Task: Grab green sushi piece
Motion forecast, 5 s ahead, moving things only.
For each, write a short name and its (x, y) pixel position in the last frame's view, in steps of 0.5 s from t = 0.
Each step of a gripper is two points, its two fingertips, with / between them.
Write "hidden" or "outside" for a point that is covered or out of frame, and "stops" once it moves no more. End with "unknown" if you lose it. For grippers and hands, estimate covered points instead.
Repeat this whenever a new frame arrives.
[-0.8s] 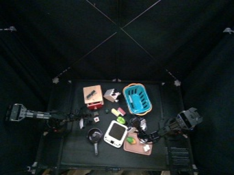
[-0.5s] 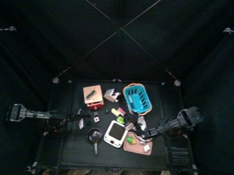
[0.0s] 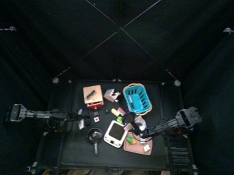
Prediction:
sushi piece with red center: (97, 119) (97, 119) (97, 119) (97, 119) (97, 119) (97, 119) (97, 119) (97, 121) (98, 121) (98, 124) (97, 126)
robot's left gripper: (93, 117)/(94, 124) (94, 116)/(95, 123) (95, 115)/(97, 123) (97, 116)/(98, 123) (98, 115)/(99, 123) (98, 116)/(100, 123) (98, 117)/(100, 123) (99, 119)/(100, 125) (99, 119)/(100, 125) (98, 124)/(98, 130) (98, 126)/(97, 132)
robot's right gripper: (122, 118)/(129, 113) (118, 118)/(124, 113) (118, 119)/(123, 113) (118, 119)/(123, 113) (118, 119)/(123, 113) (118, 119)/(123, 113) (118, 119)/(123, 113) (117, 119)/(123, 113) (113, 125)/(116, 117) (106, 129)/(107, 120) (100, 134)/(100, 126)

